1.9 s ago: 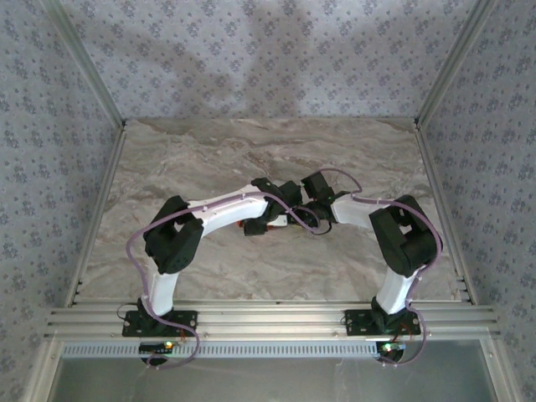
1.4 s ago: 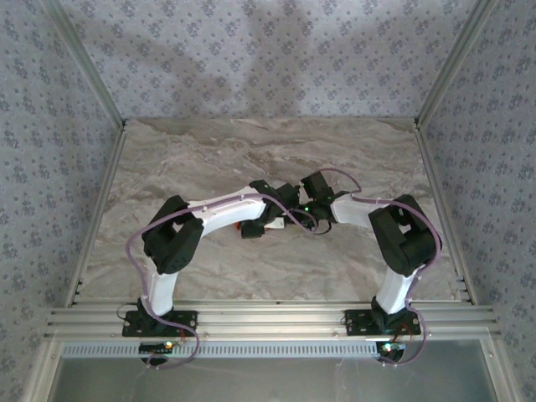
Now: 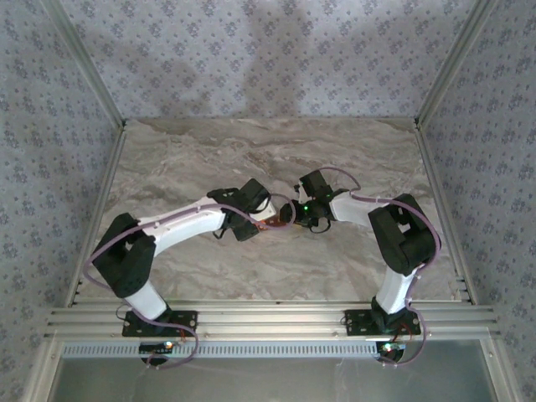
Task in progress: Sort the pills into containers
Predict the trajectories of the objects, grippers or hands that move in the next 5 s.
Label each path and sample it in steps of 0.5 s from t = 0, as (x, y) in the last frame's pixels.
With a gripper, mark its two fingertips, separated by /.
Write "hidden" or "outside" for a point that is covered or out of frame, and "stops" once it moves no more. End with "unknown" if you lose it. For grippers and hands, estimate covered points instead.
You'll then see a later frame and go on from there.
orange pill bottle: (250, 223) (249, 218) (250, 199) (255, 173) (254, 161) (253, 149) stops
orange bottle cap: hidden hidden hidden (317, 205) (317, 205) (317, 205) (305, 197) (294, 188) (285, 181) (282, 184) (281, 186)
robot's left gripper: (241, 216)/(249, 230) (241, 212)/(251, 224) (243, 196)/(255, 206) (251, 171)/(264, 181) (255, 149)/(268, 160) (254, 145)/(267, 156) (253, 145)/(266, 155) (251, 144)/(264, 155) (251, 146)/(264, 157) stops
robot's right gripper: (282, 219)/(292, 221) (284, 218)/(298, 221) (289, 202)/(306, 206) (305, 195)/(329, 197) (311, 201)/(326, 201) (307, 202)/(317, 201) (310, 204)/(312, 204) (301, 196)/(302, 196) (281, 178)/(281, 178) (278, 178)/(279, 178) (283, 181)/(283, 181)

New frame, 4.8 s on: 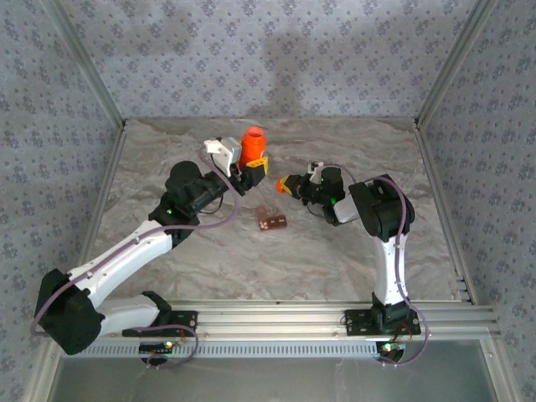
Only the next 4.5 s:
orange pill bottle: (252, 150) (254, 150) (256, 150) (258, 150) (257, 150) (249, 152) (242, 152) stops
orange bottle cap: (281, 186) (284, 187) (286, 188) (290, 190) (292, 191) stops
robot's left gripper: (253, 147)/(266, 158) (255, 147)/(267, 158) (258, 147)/(270, 158) (260, 147)/(272, 158) (260, 148)/(272, 159) (249, 148)/(263, 160) (240, 148)/(254, 159) stops
robot's right gripper: (282, 181)/(282, 181) (286, 182)/(286, 183) (289, 182)/(289, 184) (295, 187)/(296, 190) (306, 184)/(311, 194) (288, 180)/(306, 181) (286, 199)/(305, 195) (284, 195)/(302, 191) stops

